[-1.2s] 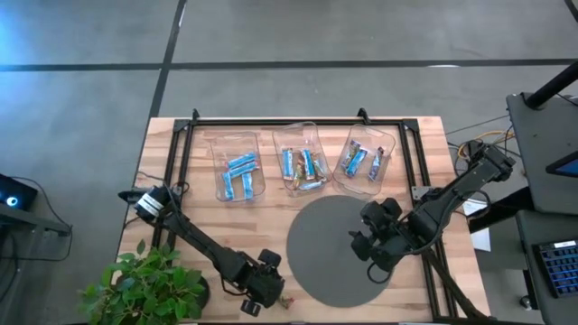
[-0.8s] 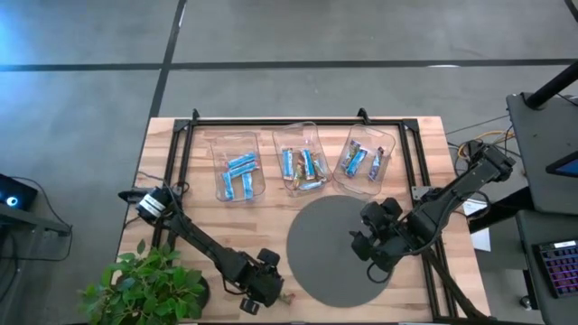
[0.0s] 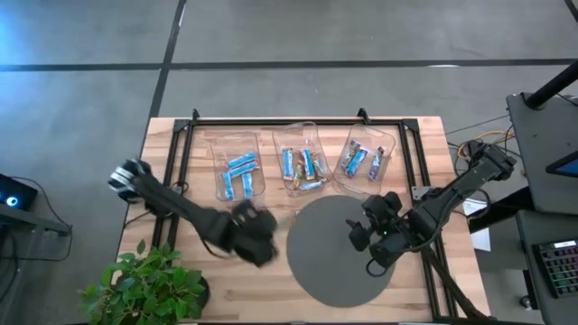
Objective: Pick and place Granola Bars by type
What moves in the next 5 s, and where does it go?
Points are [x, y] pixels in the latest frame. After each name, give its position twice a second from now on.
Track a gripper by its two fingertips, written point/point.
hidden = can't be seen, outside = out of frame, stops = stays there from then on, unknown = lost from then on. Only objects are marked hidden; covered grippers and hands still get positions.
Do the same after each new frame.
blue and gold granola bar: [283, 225] [231, 156] [232, 172] [239, 182] [239, 182] hidden [239, 182] stops
robot's left gripper: [273, 231]/[276, 237] [228, 169]/[234, 169] [224, 173]/[232, 173] [243, 157]/[251, 161] [268, 173]/[271, 180] [258, 190]/[255, 197] [218, 180]/[213, 187] [208, 188]/[203, 197] [216, 195]/[211, 203] stops
robot's right gripper: [348, 220]/[362, 206] [345, 208]/[360, 197] [345, 210]/[361, 199] [344, 211]/[359, 198] [353, 198]/[362, 176] [357, 209]/[351, 191] [391, 183]/[379, 171] [413, 201]/[395, 182] [391, 209]/[377, 191] [374, 220]/[365, 203] [375, 219]/[366, 202]

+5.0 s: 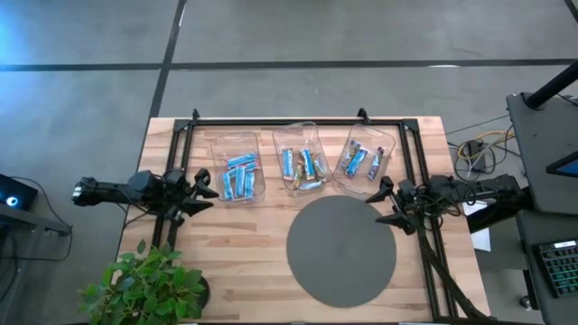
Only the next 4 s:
robot's right gripper: [375, 219]/[366, 202] [375, 219]/[366, 202] [375, 219]/[366, 202] [375, 219]/[366, 202] [369, 202]/[364, 186] stops

